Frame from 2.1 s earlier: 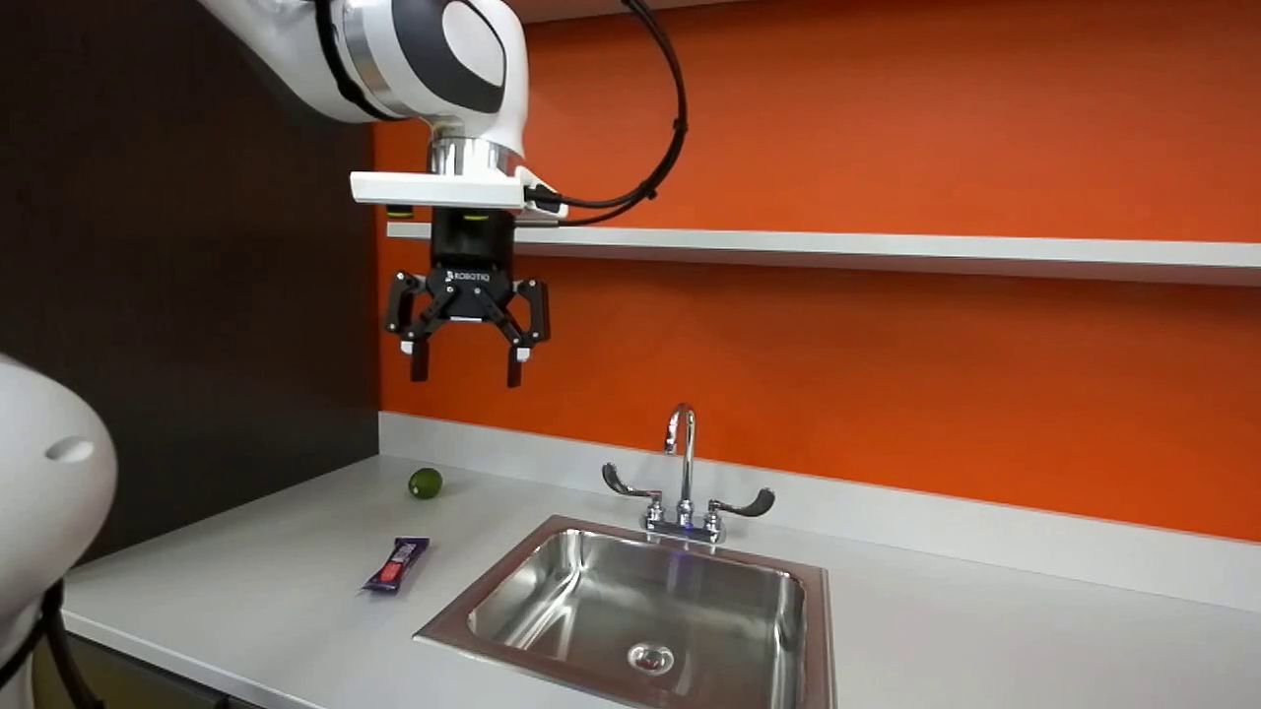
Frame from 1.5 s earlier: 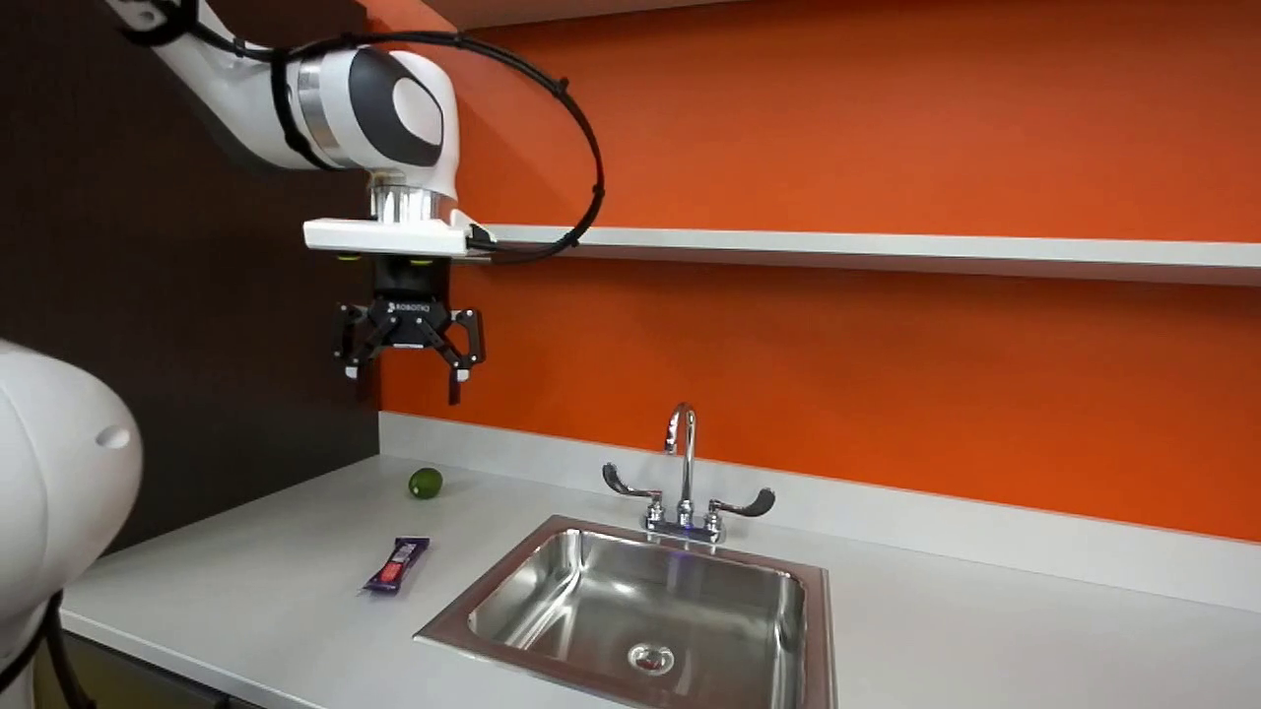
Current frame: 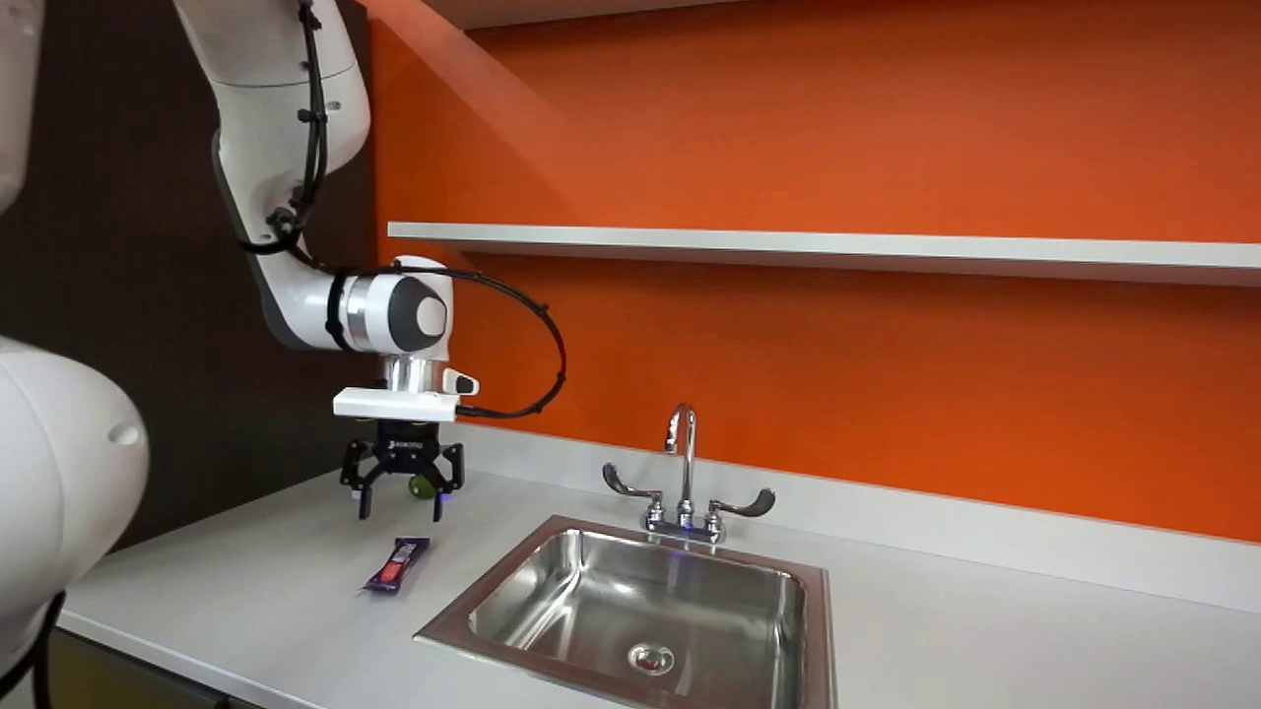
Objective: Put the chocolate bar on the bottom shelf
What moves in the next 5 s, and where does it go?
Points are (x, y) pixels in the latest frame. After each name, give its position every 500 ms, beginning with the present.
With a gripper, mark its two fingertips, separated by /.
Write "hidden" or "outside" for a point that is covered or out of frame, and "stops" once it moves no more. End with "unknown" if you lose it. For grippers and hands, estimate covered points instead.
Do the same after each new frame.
purple chocolate bar: (398, 565) (398, 565) (398, 565) (398, 565) (398, 565) (398, 565) (398, 565) (398, 565) (402, 563) (405, 552) (411, 509)
gripper: (438, 519)/(370, 518) (421, 539)/(353, 538) (420, 549)/(354, 548) (421, 559)/(356, 557) (422, 561)/(358, 559) (424, 564)/(361, 561) (427, 565)/(364, 562) (421, 570)/(371, 568) (412, 571)/(394, 570) (416, 563)/(399, 562) (423, 523)/(406, 522)

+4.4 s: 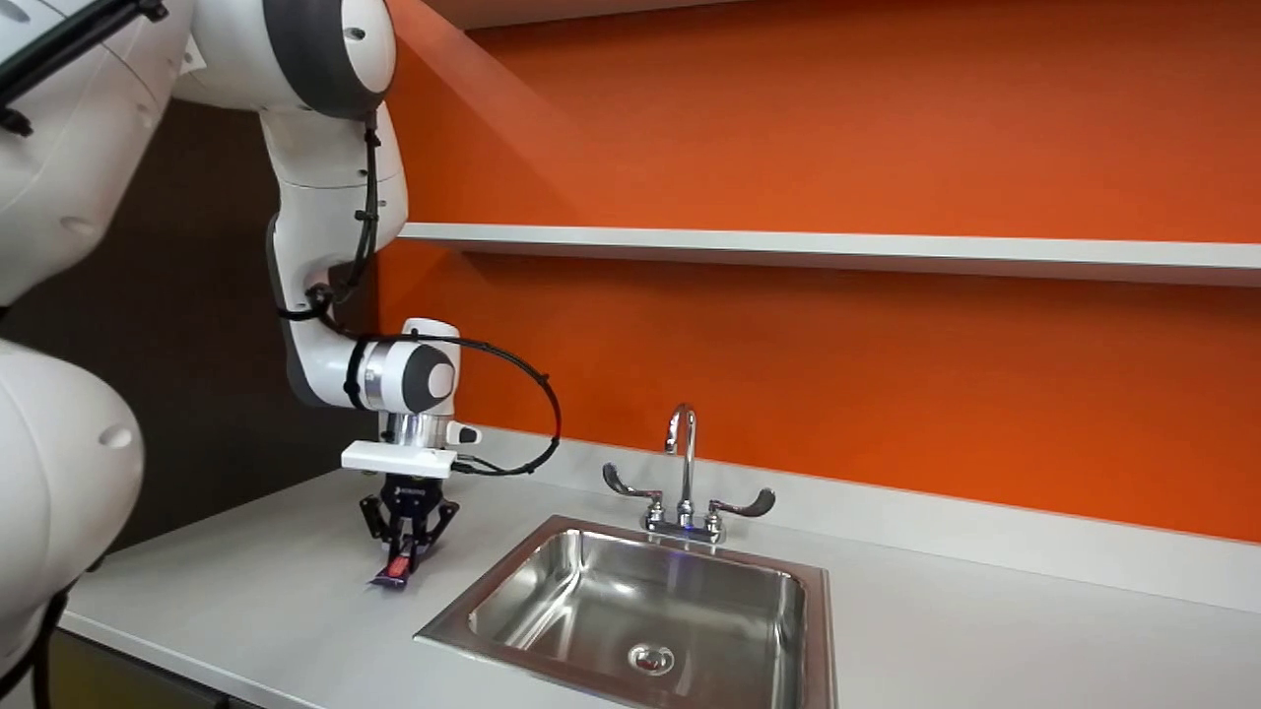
purple chocolate bar: (404, 559) (411, 521) (409, 458) (412, 370) (418, 273) (425, 183) (453, 188) (480, 192) (491, 200) (495, 211) (498, 219)
gripper: (414, 568)/(396, 567) (423, 531)/(406, 530) (420, 476)/(402, 475) (427, 373)/(410, 371) (432, 265)/(415, 263) (441, 187)/(425, 184) (469, 177)/(454, 175) (496, 195)/(483, 194) (506, 207)/(494, 207) (514, 214)/(502, 214) (528, 217)/(499, 216)

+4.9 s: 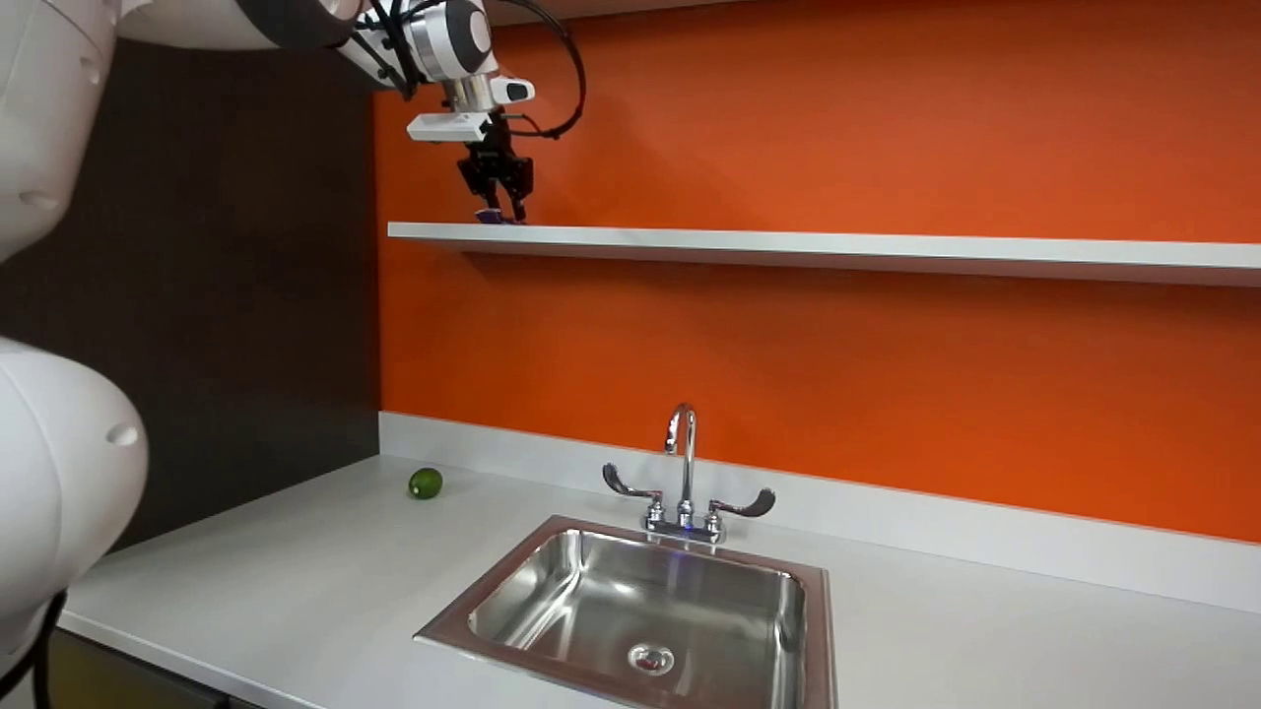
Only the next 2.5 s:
gripper: (524, 218)/(501, 218) (535, 208)/(495, 208) (531, 196)/(490, 196) (508, 190)/(462, 193) (487, 223)/(433, 232) (461, 297)/(398, 304)

